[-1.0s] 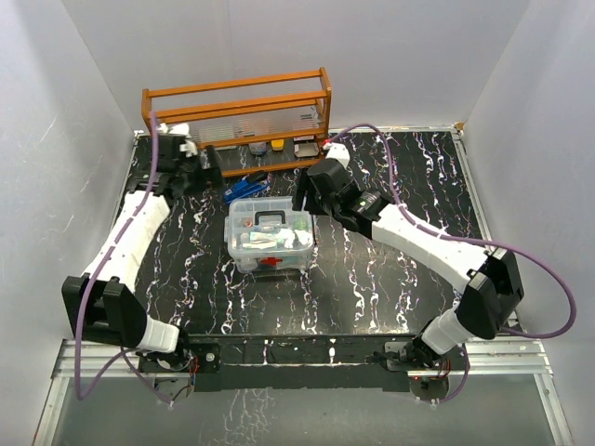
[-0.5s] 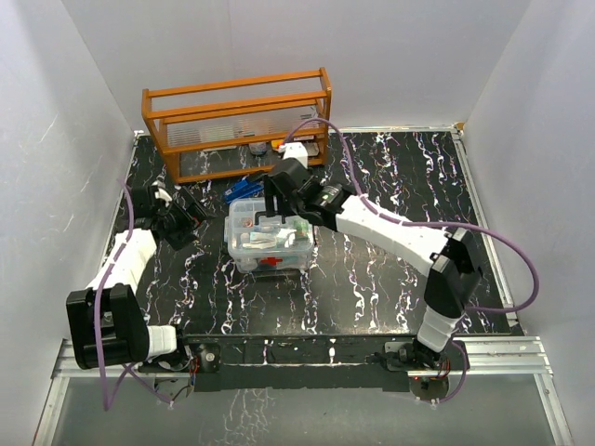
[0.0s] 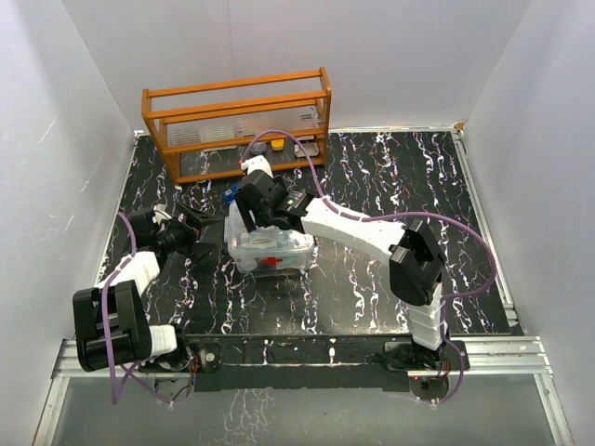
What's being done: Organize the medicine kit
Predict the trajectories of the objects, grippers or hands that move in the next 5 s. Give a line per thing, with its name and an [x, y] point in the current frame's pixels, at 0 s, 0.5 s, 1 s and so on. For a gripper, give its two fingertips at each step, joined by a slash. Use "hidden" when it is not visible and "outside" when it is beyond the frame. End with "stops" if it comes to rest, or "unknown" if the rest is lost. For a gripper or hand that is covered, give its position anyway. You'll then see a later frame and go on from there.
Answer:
robot's left gripper: [216, 243]/[221, 219] [221, 238]/[223, 216] [225, 242]/[227, 220] [225, 241]/[226, 222] [224, 236]/[226, 219] [226, 235]/[233, 222] [228, 237]/[234, 231] [227, 237]/[233, 233] [224, 235]/[235, 231] [227, 229]/[230, 228] [219, 229]/[229, 226]

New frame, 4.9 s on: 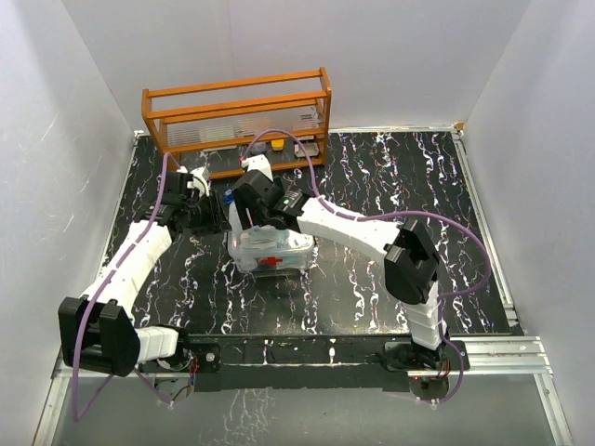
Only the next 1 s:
robot's left gripper: [223, 229]/[230, 227] [188, 215]/[219, 207] [171, 221]/[203, 214]
robot's right gripper: [248, 217]/[269, 210] [292, 209]/[317, 205] [360, 212]/[397, 213]

